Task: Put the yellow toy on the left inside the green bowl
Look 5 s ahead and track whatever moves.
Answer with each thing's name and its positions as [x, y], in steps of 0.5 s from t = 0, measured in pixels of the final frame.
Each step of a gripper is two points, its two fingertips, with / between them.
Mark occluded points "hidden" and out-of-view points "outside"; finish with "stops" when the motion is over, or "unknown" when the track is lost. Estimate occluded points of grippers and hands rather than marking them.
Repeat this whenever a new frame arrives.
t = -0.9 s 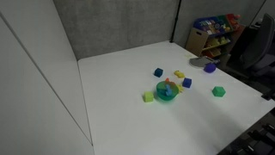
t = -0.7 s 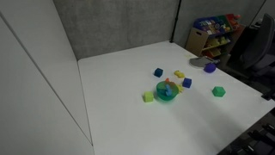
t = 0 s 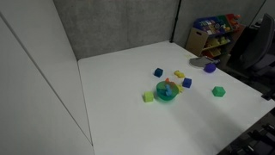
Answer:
gripper: outside outside [255, 52]/[244, 56] [232, 57]/[219, 59] [226, 62]/[213, 64] [225, 63]/[212, 65] [215, 68]/[203, 71] [201, 76]/[190, 77] [193, 80]/[182, 80] [187, 84]/[177, 84] [183, 88]/[173, 88]

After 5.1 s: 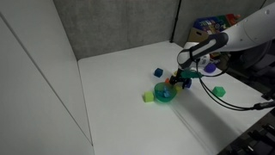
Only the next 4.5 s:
yellow star toy: [178, 88] [175, 83] [172, 79] [170, 77] [169, 80] [170, 89] stops
gripper: [183, 89]/[172, 89] [181, 89]/[174, 89] [177, 82]/[172, 82] [168, 80]/[166, 80] [168, 85]/[167, 85] [176, 86]/[168, 88] [179, 80]/[168, 83] [187, 68]/[176, 71] [206, 67]/[194, 72] [230, 65]/[216, 70]

